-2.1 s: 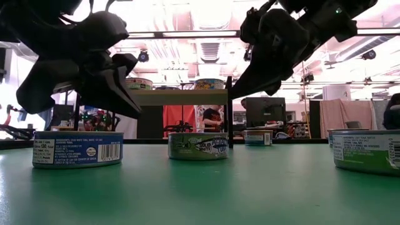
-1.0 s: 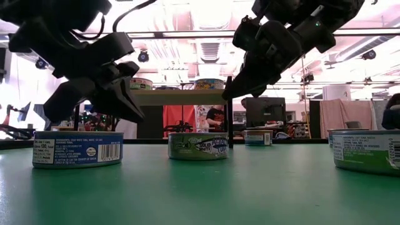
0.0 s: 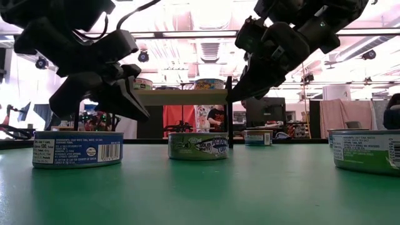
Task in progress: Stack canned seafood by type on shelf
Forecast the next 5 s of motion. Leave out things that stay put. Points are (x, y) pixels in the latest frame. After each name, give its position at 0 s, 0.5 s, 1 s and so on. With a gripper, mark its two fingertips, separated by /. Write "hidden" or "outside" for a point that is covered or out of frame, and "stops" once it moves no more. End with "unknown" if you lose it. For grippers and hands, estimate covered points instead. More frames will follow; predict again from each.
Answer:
green albacore tuna can: (198, 146) (198, 146) (198, 146) (198, 146) (198, 146) (198, 146) (197, 145) (196, 144) (195, 143) (194, 142) (191, 134)
robot's left gripper: (148, 119)/(148, 119) (153, 113)/(153, 113) (163, 108)/(163, 108) (165, 111)/(165, 111) (176, 113)/(176, 113) (178, 123)/(178, 123) (171, 131)/(171, 131) (168, 134)/(168, 134) (164, 138)/(164, 138) (161, 141)/(161, 141) (160, 142)/(160, 142)
robot's right gripper: (228, 100)/(228, 100) (229, 104)/(229, 104) (231, 95)/(231, 95) (213, 102)/(213, 102) (217, 114)/(217, 114) (245, 133)/(245, 133) (232, 122)/(236, 129) (221, 119)/(237, 142) (211, 125)/(227, 151) (200, 123)/(215, 152) (191, 115)/(202, 139)

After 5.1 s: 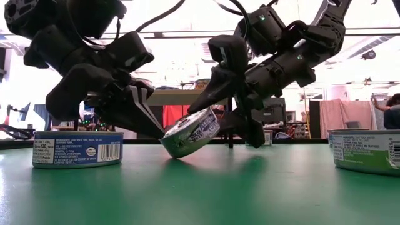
green albacore tuna can: (190, 133) (190, 131) (203, 79) (197, 39) (180, 43) (169, 61) (172, 71) (175, 74) (175, 75) (173, 75) (172, 76)
robot's left gripper: (160, 142)/(160, 142) (159, 131)/(159, 131) (149, 80)/(149, 80) (128, 54)/(128, 54) (117, 47)/(117, 47) (110, 34)/(110, 34) (107, 31)/(107, 31) (103, 23)/(103, 23) stops
robot's right gripper: (192, 117)/(201, 138) (197, 120)/(203, 133) (208, 64)/(211, 80) (201, 24)/(205, 35) (181, 36)/(184, 46) (169, 53)/(173, 61) (174, 64)/(180, 71) (175, 66)/(180, 73) (175, 67)/(180, 74) (172, 66)/(177, 73) (171, 72)/(177, 79)

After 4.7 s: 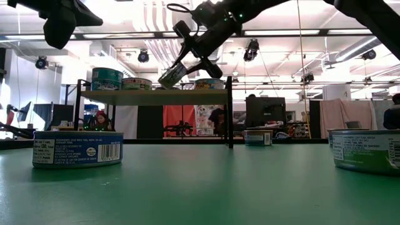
green albacore tuna can: (173, 76) (171, 77) (170, 77) (170, 77) (170, 78) (172, 81) (174, 84) stops
robot's right gripper: (172, 67)/(178, 74) (171, 72)/(177, 79) (172, 72)/(178, 79) (169, 68)/(179, 80) (169, 64)/(181, 78) (176, 68)/(189, 82) (179, 52)/(186, 63) (178, 62)/(178, 62) (176, 72)/(176, 72) (174, 78)/(174, 78) (173, 79)/(173, 79)

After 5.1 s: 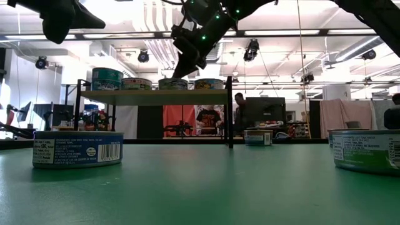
robot's right gripper: (172, 81)/(172, 81) (170, 79)/(170, 79) (170, 79)/(170, 79) (167, 81)/(167, 81) (167, 81)/(167, 81) (168, 75)/(168, 75) (187, 72)/(187, 72) (196, 79)/(196, 79) (197, 83)/(197, 83) stops

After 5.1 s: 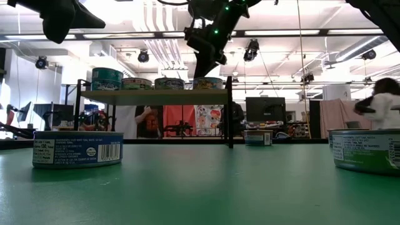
red and blue seafood can: (258, 137) (258, 137) (258, 137) (258, 137) (258, 137) (258, 137) (258, 137) (258, 137) (256, 138) (250, 139) (251, 139)
robot's left gripper: (105, 24)/(105, 24) (105, 24)/(105, 24) (105, 24)/(105, 24) (108, 24)/(108, 24) (109, 26)/(109, 26) (113, 20)/(113, 20) stops
robot's right gripper: (195, 82)/(195, 82) (192, 81)/(193, 81) (193, 75)/(193, 75) (211, 58)/(211, 58) (241, 70)/(241, 70) (270, 112)/(270, 112) (259, 119)/(259, 119) (262, 127)/(262, 127) (262, 134)/(262, 134) (257, 132)/(257, 132) (260, 133)/(261, 134)

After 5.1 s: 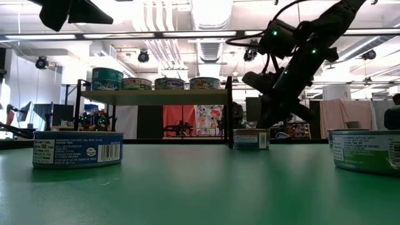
red and blue seafood can: (251, 139) (240, 140) (229, 141) (217, 141) (217, 141) (217, 141) (217, 141) (211, 138) (199, 129) stops
robot's left gripper: (113, 20)/(113, 20) (118, 26)/(118, 26) (130, 33)/(130, 33) (140, 46)/(140, 46) (179, 75)/(179, 75) (198, 103)/(198, 103) (206, 122)/(206, 122) (201, 127)/(201, 127) (191, 141)/(191, 141) (192, 140)/(192, 140) (189, 143)/(189, 143)
robot's right gripper: (260, 133)/(260, 133) (262, 131)/(262, 131) (240, 132)/(240, 132) (224, 105)/(224, 105) (254, 102)/(254, 102) (256, 114)/(256, 115) (243, 110)/(252, 122) (229, 122)/(244, 142) (220, 117)/(234, 142) (228, 125)/(229, 136) (216, 112)/(214, 111)

